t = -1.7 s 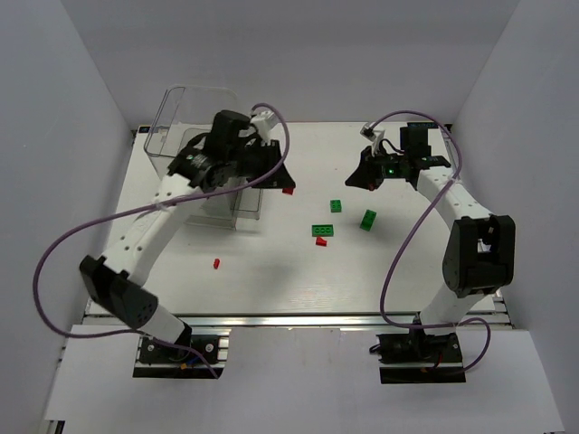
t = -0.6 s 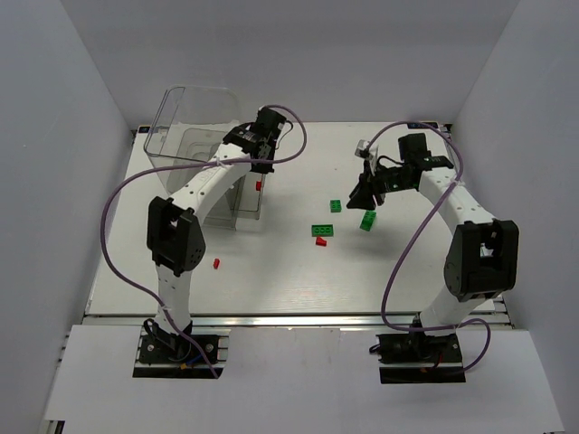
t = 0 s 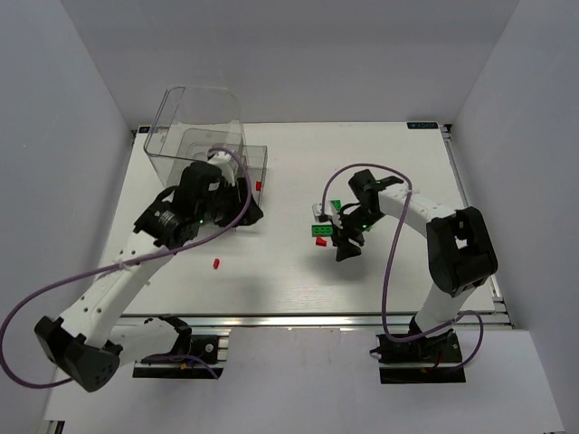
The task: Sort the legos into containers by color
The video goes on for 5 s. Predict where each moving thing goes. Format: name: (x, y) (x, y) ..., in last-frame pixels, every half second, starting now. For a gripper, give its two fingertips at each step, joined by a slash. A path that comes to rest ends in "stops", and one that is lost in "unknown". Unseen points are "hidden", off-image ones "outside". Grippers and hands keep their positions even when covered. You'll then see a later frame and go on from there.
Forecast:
red sloped brick: (321, 241) (318, 240) (315, 238) (307, 224) (286, 210) (267, 199) (252, 192) stops
small narrow red brick: (216, 263) hidden hidden hidden hidden hidden hidden hidden hidden (254, 225) (257, 204)
robot's left gripper: (244, 213)/(262, 213) (225, 247)/(246, 243) (209, 259)/(231, 253) (207, 265)/(229, 259) (206, 269)/(229, 264) (207, 268)/(230, 264) (211, 267)/(227, 265) (218, 265)/(220, 265) (246, 249)/(247, 249) (264, 183)/(266, 183) (243, 186)/(259, 187)
robot's right gripper: (336, 260)/(333, 246) (327, 252)/(329, 239) (318, 241)/(319, 238) (309, 231)/(309, 229) (261, 172)/(262, 170) (244, 181)/(250, 173) (287, 166)/(289, 164) (313, 173)/(315, 172) (330, 179)/(334, 176) (354, 186)/(354, 186) (379, 190)/(389, 184)

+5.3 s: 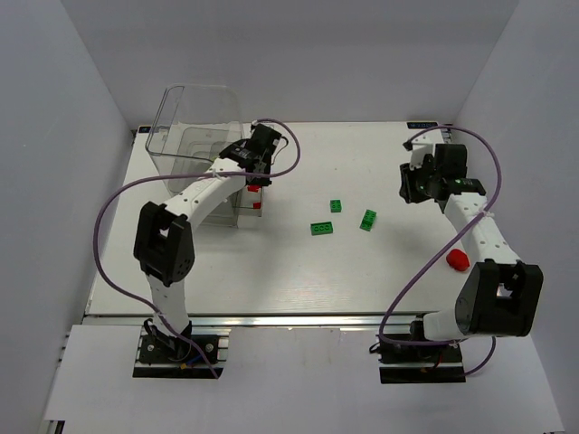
red sloped brick: (253, 188) (253, 188) hidden (253, 188) (253, 188) (253, 188) (253, 188) (253, 185) (254, 175) hidden hidden
large rounded red brick: (459, 259) (459, 259) (459, 259) (459, 259) (421, 226) (324, 184) (266, 161) (248, 172) (254, 195) stops
robot's left gripper: (254, 181)/(259, 181) (279, 182)/(302, 184) (277, 196)/(299, 196) (269, 207)/(291, 206) (257, 207)/(279, 206) (233, 201)/(258, 198) (221, 206)/(246, 200) (217, 207)/(242, 200) (228, 202)/(248, 196) (265, 204)/(265, 204) (276, 192)/(276, 192)
robot's right gripper: (401, 193)/(408, 191) (437, 224)/(463, 212) (444, 255)/(463, 239) (448, 269)/(462, 255) (431, 238)/(439, 230) (302, 189)/(307, 183) (253, 160)/(260, 157) (241, 164)/(251, 161) (248, 156)/(251, 155) (298, 128)/(298, 128) (332, 151)/(332, 151)

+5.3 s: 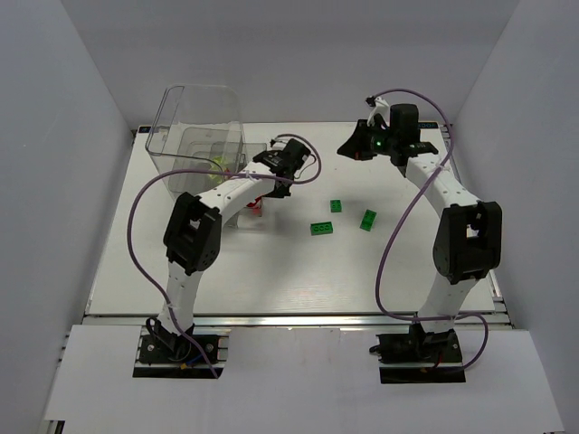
large rounded red brick: (253, 197) (234, 190) (217, 183) hidden hidden hidden hidden hidden hidden hidden hidden
clear plastic drawer: (237, 179) (229, 180) (221, 181) (212, 180) (202, 179) stops
robot's left gripper: (269, 195)/(269, 195) (245, 198)/(262, 200) (247, 196)/(247, 196) (231, 186)/(248, 188) (240, 182)/(242, 182) (235, 182)/(238, 182) (229, 187)/(233, 188) (230, 187)/(230, 187) (230, 187)/(230, 187) (246, 193)/(246, 193) (253, 196)/(254, 196)
robot's right gripper: (338, 151)/(338, 151) (340, 154)/(340, 154) (341, 154)/(341, 154) (341, 155)/(341, 155) (342, 156)/(342, 156) (341, 157)/(341, 157) (341, 157)/(341, 157) (341, 157)/(341, 157) (342, 157)/(342, 157) (341, 157)/(341, 157) (329, 166)/(335, 165)

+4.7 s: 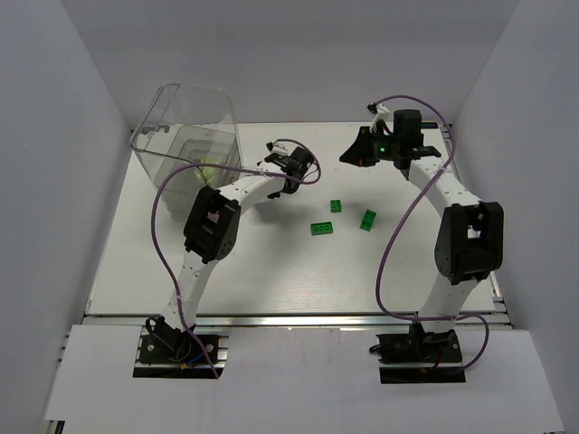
clear plastic drawer: (202, 185) (202, 185) (202, 185) (202, 185) (202, 185) (204, 186) (229, 189) (236, 189) stops
robot's left gripper: (250, 192)/(251, 193) (254, 191)/(254, 191) (246, 194)/(267, 193) (236, 196)/(258, 193) (235, 193)/(258, 190) (238, 194)/(260, 190) (243, 196)/(265, 191) (266, 189)/(271, 188) (295, 210)/(313, 206) (316, 211)/(332, 220) (318, 219)/(329, 235)
robot's right gripper: (341, 158)/(341, 158) (319, 170)/(322, 169) (252, 193)/(256, 194) (231, 193)/(235, 195) (228, 194)/(231, 195) (229, 192)/(229, 192) (256, 192)/(256, 192) (274, 189)/(276, 190) (349, 158)/(362, 153) (375, 184)/(385, 175) (384, 181)/(396, 172)

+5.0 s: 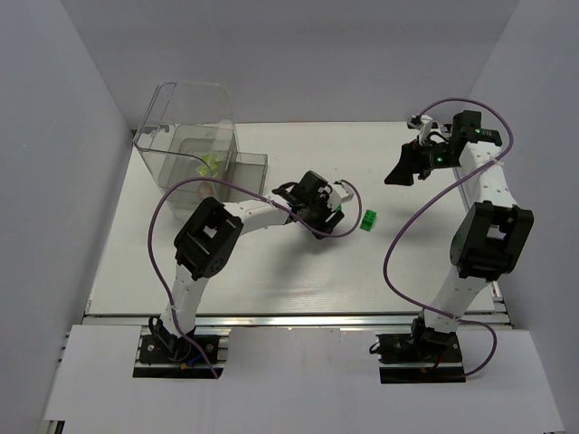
chunky green brick: (368, 220) (368, 220) (368, 220) (368, 220) (368, 220) (368, 220) (368, 220) (367, 219) (341, 191) (325, 179) (321, 170)
flat green rectangular brick: hidden hidden hidden hidden hidden hidden hidden hidden (336, 192) (323, 183) (319, 175)
robot's left gripper: (318, 219)/(329, 235) (319, 219)/(324, 225) (295, 182)/(303, 186) (245, 168)/(260, 171) (259, 171)/(259, 171) (268, 173)/(276, 174) (270, 190)/(278, 189) (270, 192)/(278, 191) (294, 198)/(301, 196) (313, 185)/(321, 184) (316, 180)/(322, 183)
robot's right gripper: (384, 181)/(396, 172) (385, 180)/(396, 172) (381, 199)/(389, 193) (377, 197)/(390, 192) (364, 202)/(382, 200) (361, 209)/(385, 209) (361, 220)/(383, 221) (364, 222)/(373, 222) (346, 200)/(353, 197) (330, 188)/(329, 181) (325, 181)/(323, 174)

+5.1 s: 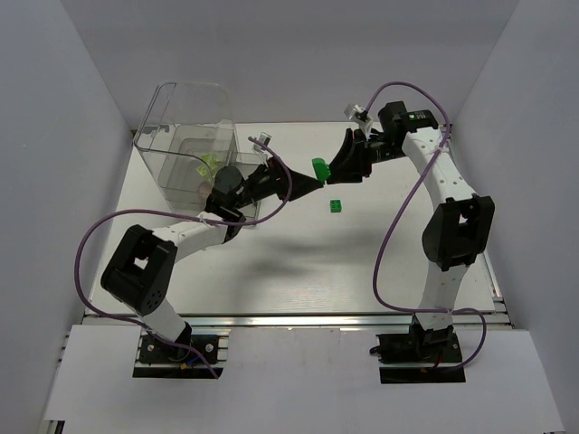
chunky green brick: (321, 169) (319, 168) (318, 170) (320, 173) (324, 177) (327, 177) (324, 177) (313, 171) (263, 175) (252, 185) (248, 207)
flat green rectangular brick: (318, 174) (317, 173) (315, 175) hidden hidden hidden hidden (240, 197) (240, 197) (239, 197) (235, 199)
robot's left gripper: (317, 180)/(322, 183) (319, 179)/(322, 181) (319, 182)/(321, 183) (303, 182)/(306, 184) (283, 169)/(291, 168) (252, 169)/(263, 168) (240, 186)/(251, 187) (248, 182)/(249, 182) (239, 162)/(244, 161) (234, 185)/(239, 183) (239, 184)/(239, 183)
robot's right gripper: (325, 180)/(323, 174) (322, 181)/(320, 175) (323, 182)/(320, 177) (325, 183)/(322, 178) (327, 193)/(327, 188) (328, 188)/(330, 183) (325, 187)/(329, 183) (315, 182)/(318, 178) (266, 187)/(269, 182) (255, 190)/(260, 184) (261, 185)/(263, 183)

